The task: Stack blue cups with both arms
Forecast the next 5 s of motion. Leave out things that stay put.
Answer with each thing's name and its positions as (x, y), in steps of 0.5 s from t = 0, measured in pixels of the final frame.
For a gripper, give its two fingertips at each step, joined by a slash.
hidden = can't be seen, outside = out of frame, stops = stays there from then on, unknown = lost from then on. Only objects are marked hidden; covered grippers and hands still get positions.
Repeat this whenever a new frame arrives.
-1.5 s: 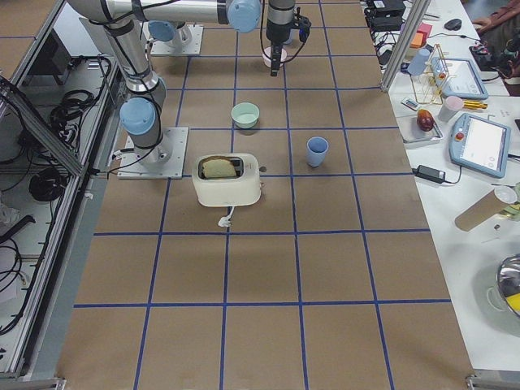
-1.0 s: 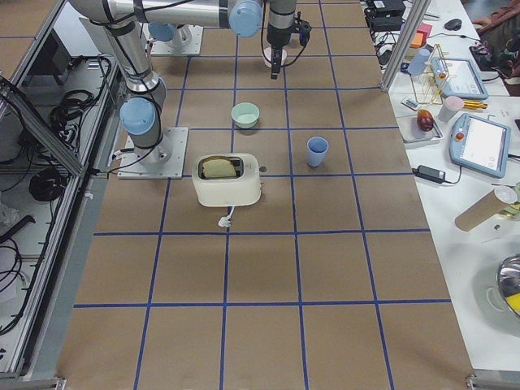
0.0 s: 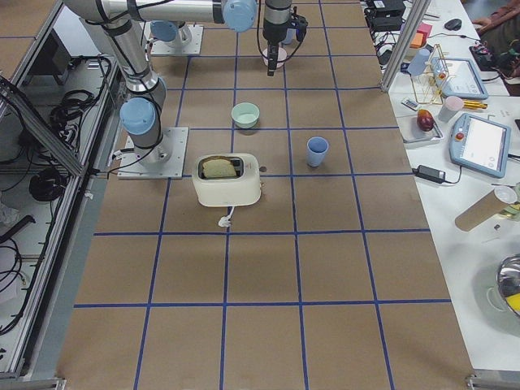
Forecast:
blue cup: (317, 152) (317, 152) (317, 152) (317, 152) (317, 152) (317, 152) (316, 152) (314, 151) (312, 150) (312, 135) (312, 121)
blue cup: (287, 32) hidden hidden hidden (291, 29) (297, 30) (295, 53) (292, 71) (289, 77) stops
right gripper: (271, 76)/(271, 71) (280, 87)/(280, 81) (289, 98)/(289, 92) (312, 119)/(312, 113) (333, 144)/(332, 137) (332, 159)/(331, 152) (323, 162)/(323, 154) (317, 162)/(317, 155) (314, 158)/(314, 153) (314, 143)/(314, 138) (313, 129)/(313, 125)
left gripper: outside outside outside outside (292, 28)/(292, 24) (298, 30)/(298, 26) (298, 53)/(297, 48) (295, 70)/(295, 65) (290, 78)/(290, 73) (290, 77)/(290, 72) (291, 73)/(291, 68)

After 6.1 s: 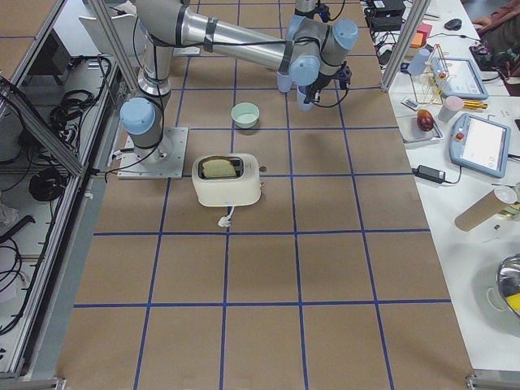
blue cup: (305, 96) (300, 72) (292, 54) (289, 53) (288, 56) (287, 61) (286, 65) (286, 70) stops
right gripper: (306, 103)/(306, 99) (300, 78)/(300, 73) (291, 58)/(291, 55) (288, 57)/(288, 53) (287, 60)/(287, 56) (288, 62)/(288, 59) (289, 65)/(289, 61) (289, 67)/(289, 63) (289, 65)/(289, 61) stops

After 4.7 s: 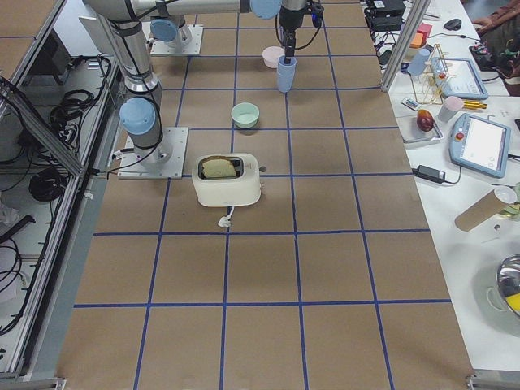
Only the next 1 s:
right gripper: (288, 63)/(288, 58) (283, 66)/(283, 62) (277, 70)/(277, 66)

